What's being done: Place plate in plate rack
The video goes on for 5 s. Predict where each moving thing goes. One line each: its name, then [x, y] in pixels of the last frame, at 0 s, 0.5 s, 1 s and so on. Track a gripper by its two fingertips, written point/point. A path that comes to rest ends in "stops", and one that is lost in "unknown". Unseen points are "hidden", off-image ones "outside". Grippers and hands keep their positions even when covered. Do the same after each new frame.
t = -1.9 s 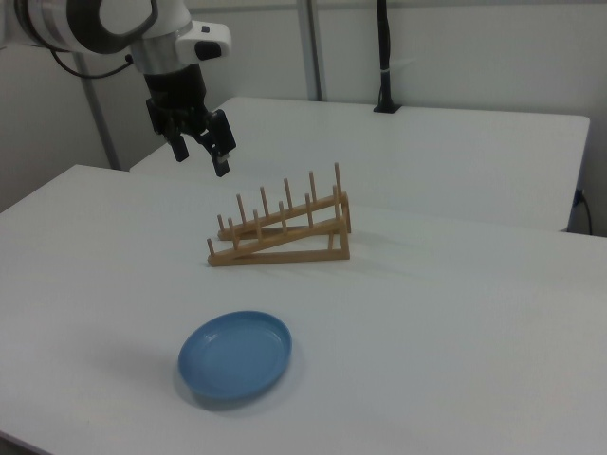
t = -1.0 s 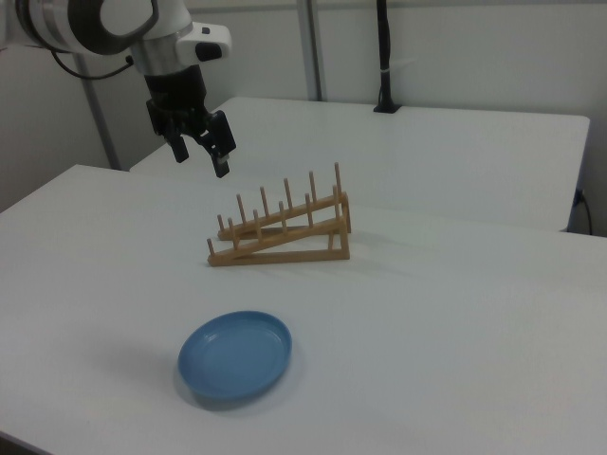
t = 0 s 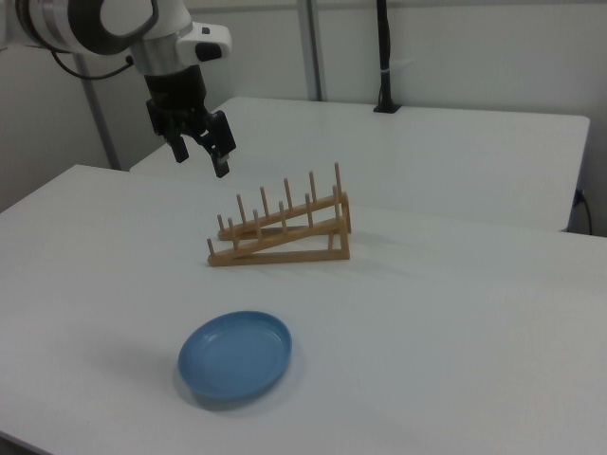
blue plate: [235, 355] [235, 355] [235, 355] [235, 355] [235, 355] [235, 355] [235, 355] [236, 331] [237, 307] [247, 270] [269, 215]
gripper: [223, 174]/[186, 161] [223, 174]/[185, 162] [229, 179]/[182, 174] [259, 224]/[207, 222] [282, 283]/[233, 280] [316, 326]/[268, 322] [312, 347]/[277, 342] [298, 351]/[285, 349] [285, 331]/[281, 330] [286, 253]/[284, 253] [309, 164]/[307, 164]

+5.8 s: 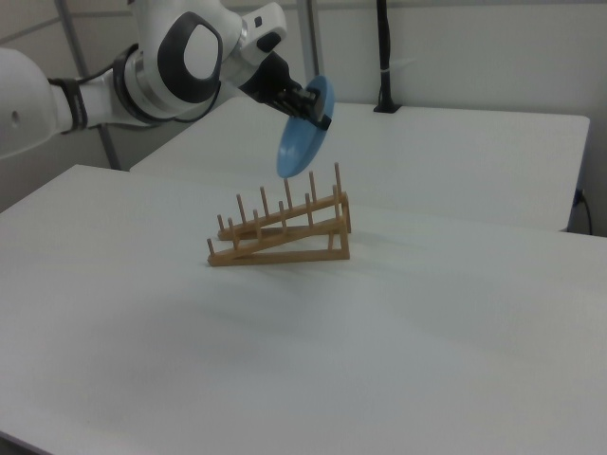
blue plate: [305, 127] [309, 141] [311, 135] [309, 137] [305, 143] [303, 155] [304, 171] [305, 187] stops
gripper: [328, 125]/[327, 125] [329, 142]/[327, 142] [322, 132]/[320, 132] [306, 136]/[305, 136] [308, 139]/[307, 139] [309, 146]/[308, 146] [310, 159]/[308, 159] [314, 158]/[298, 158] [296, 151]/[281, 135] [239, 160]/[231, 138] [184, 173]/[172, 151]

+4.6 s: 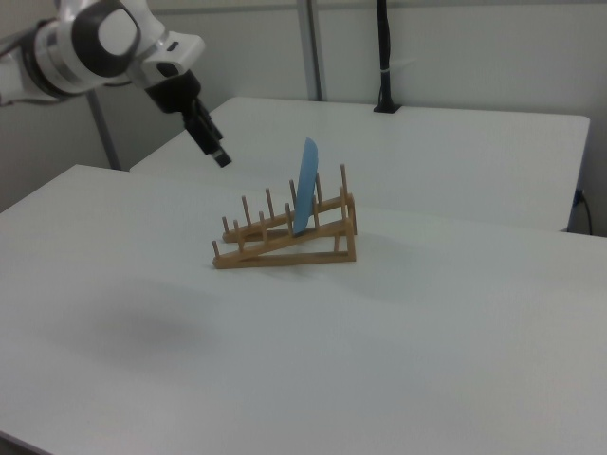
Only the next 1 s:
gripper: [228, 163]/[220, 141] [184, 173]/[168, 152] [217, 171]/[176, 163]

